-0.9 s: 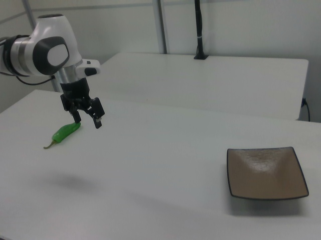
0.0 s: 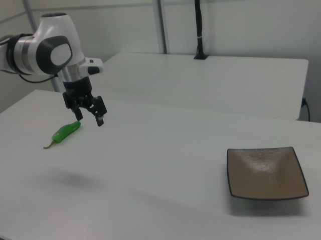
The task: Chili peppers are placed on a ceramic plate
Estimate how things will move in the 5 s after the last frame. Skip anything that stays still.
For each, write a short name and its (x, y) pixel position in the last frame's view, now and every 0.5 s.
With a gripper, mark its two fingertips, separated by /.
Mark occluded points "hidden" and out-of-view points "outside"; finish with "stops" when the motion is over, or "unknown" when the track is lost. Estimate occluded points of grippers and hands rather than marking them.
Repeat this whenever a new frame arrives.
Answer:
green chili pepper: (65, 133) (65, 133) (65, 133) (65, 132) (65, 132) (65, 132) (91, 128) (125, 124) (159, 120) (199, 126) (223, 144)
gripper: (101, 125)/(82, 120) (92, 111)/(77, 103) (78, 113)/(63, 104) (66, 132)/(51, 124) (70, 137)/(60, 133) (69, 136)/(63, 134) (87, 125)/(82, 123) (124, 122)/(118, 121) (163, 125)/(156, 123) (206, 133)/(198, 130) (231, 139)/(222, 135)

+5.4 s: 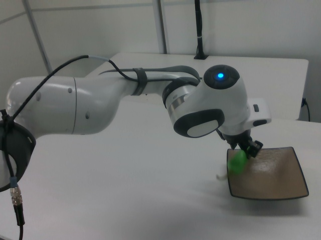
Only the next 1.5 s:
green chili pepper: (240, 160) (250, 172) (254, 175) (254, 175)
gripper: (250, 155)/(236, 148) (251, 154)/(226, 141) (218, 140)/(195, 128) (168, 123)/(147, 114)

